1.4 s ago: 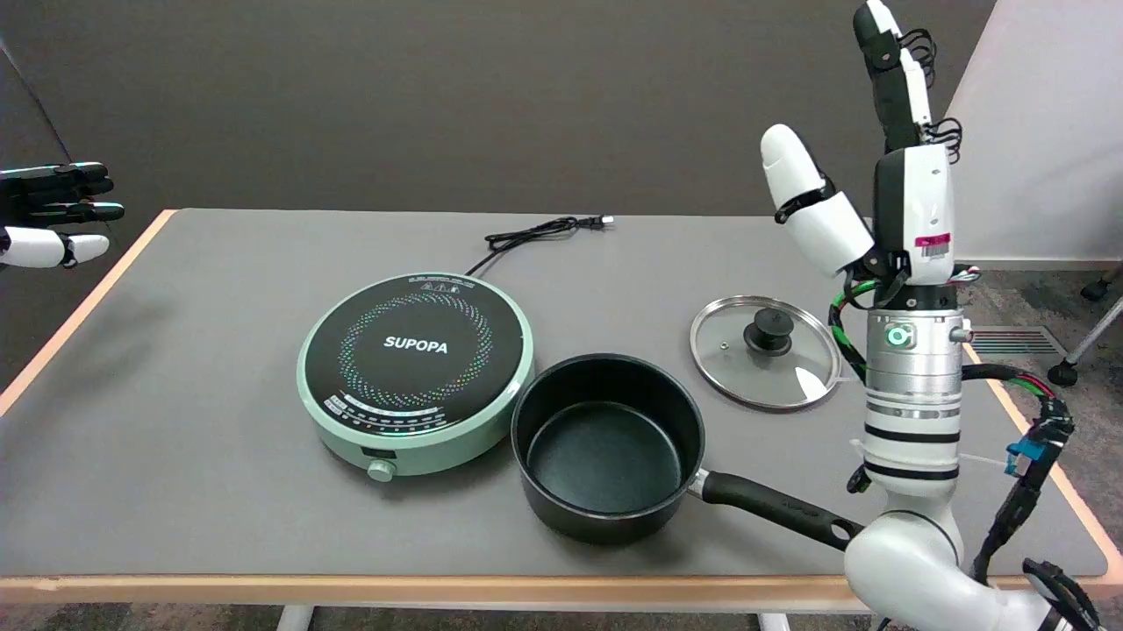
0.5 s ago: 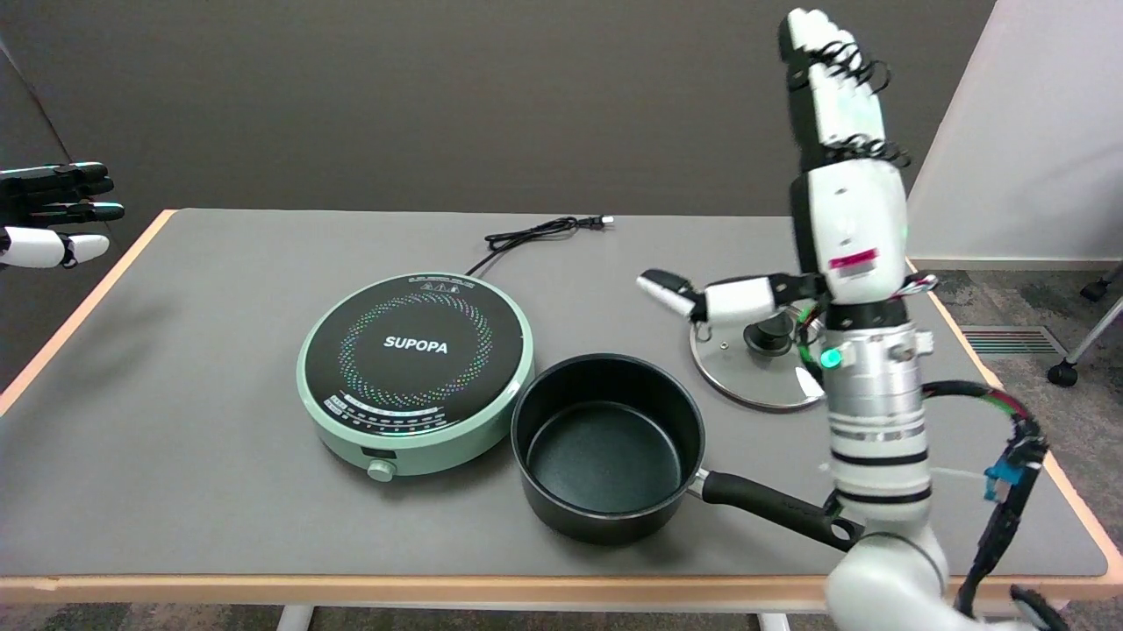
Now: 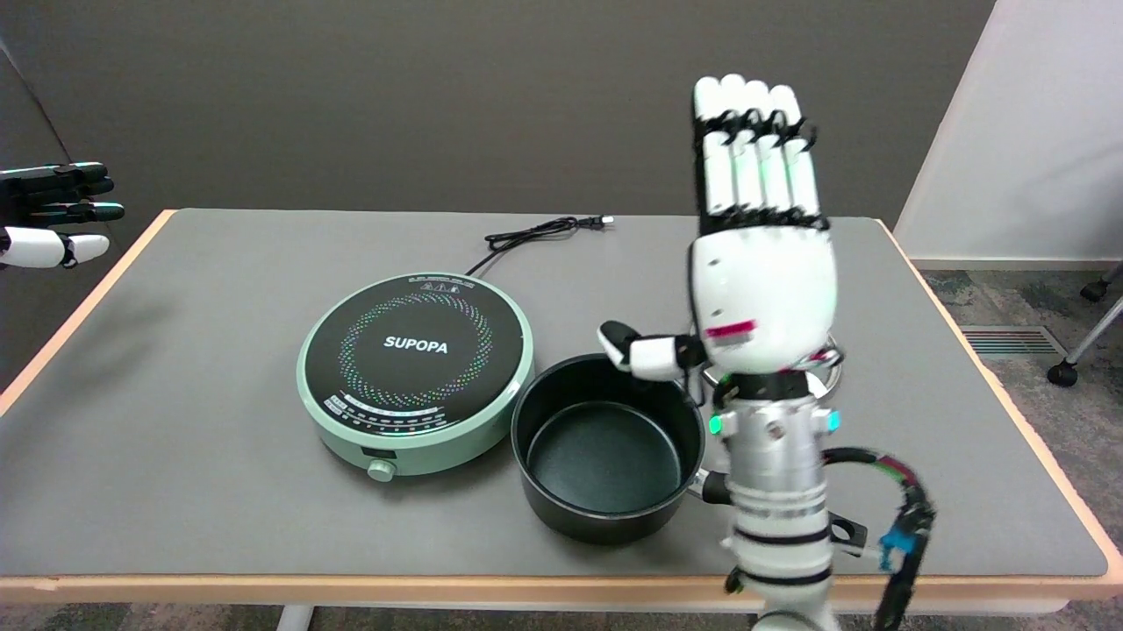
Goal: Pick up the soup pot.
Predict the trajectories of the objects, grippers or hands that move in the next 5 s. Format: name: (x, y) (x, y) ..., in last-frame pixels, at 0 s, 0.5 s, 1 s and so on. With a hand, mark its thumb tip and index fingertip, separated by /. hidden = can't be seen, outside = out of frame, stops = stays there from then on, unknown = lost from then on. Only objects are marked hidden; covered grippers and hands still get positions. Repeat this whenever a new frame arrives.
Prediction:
right robot hand: (604, 331)/(707, 81) (601, 394)/(698, 157) (598, 457)/(688, 234) (614, 527)/(694, 305) (652, 578)/(718, 344) (678, 596)/(743, 358) (692, 587)/(765, 355) (703, 575)/(786, 350) (715, 561)/(807, 346) (723, 549)/(818, 349) (727, 536)/(821, 350)

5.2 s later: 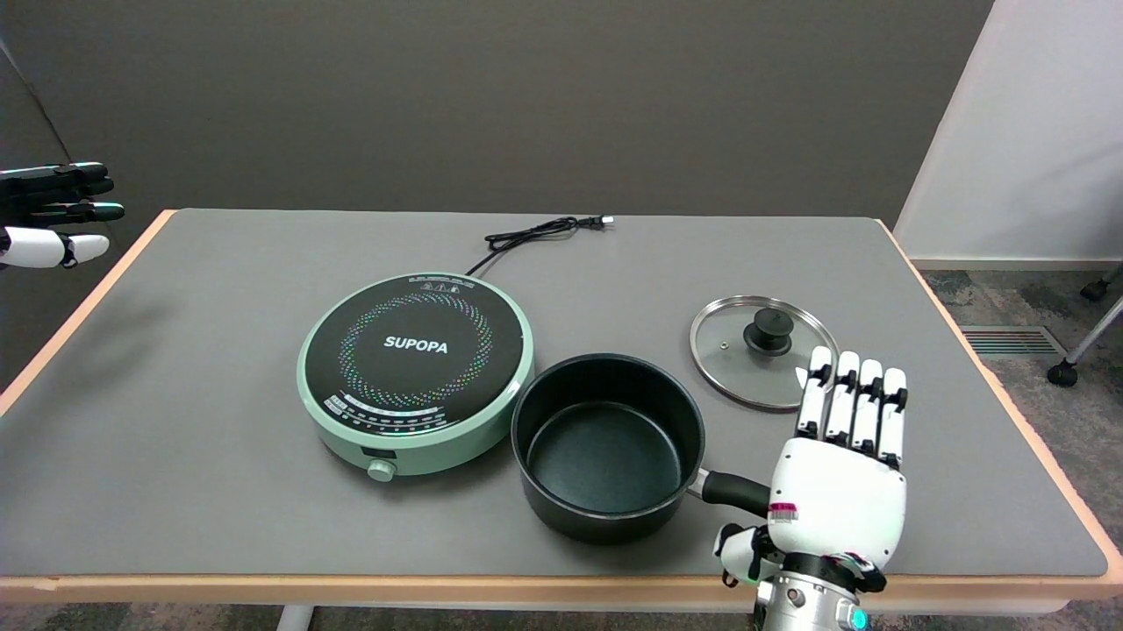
right robot hand: (728, 531)/(821, 351) (717, 534)/(810, 357) (705, 537)/(800, 363) (698, 539)/(792, 369) (701, 537)/(782, 392) (707, 533)/(766, 425) (711, 532)/(766, 435) (716, 531)/(765, 449) (727, 528)/(766, 475) (735, 522)/(767, 491) (736, 514)/(767, 495)

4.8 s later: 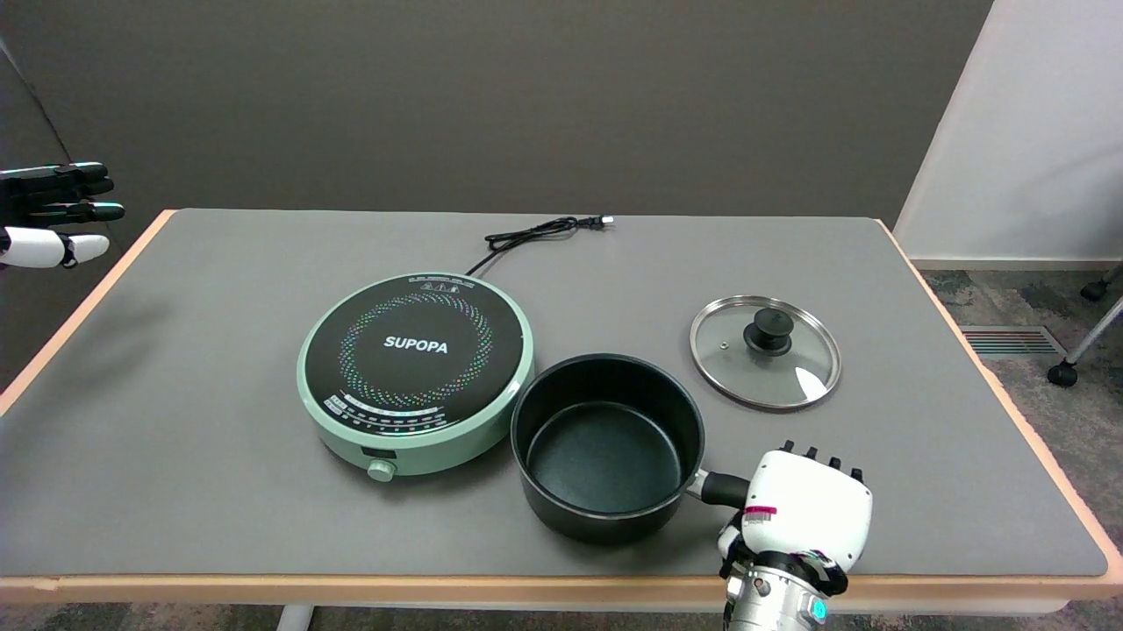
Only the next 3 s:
black soup pot: (625, 454) (628, 447) (631, 441) (632, 433) (625, 419) (599, 379) (577, 347)
right robot hand: (737, 517)/(767, 496) (734, 510)/(768, 493) (731, 502)/(768, 490) (731, 495)/(770, 485) (728, 483)/(765, 471) (706, 439)/(742, 424) (688, 401)/(723, 384)

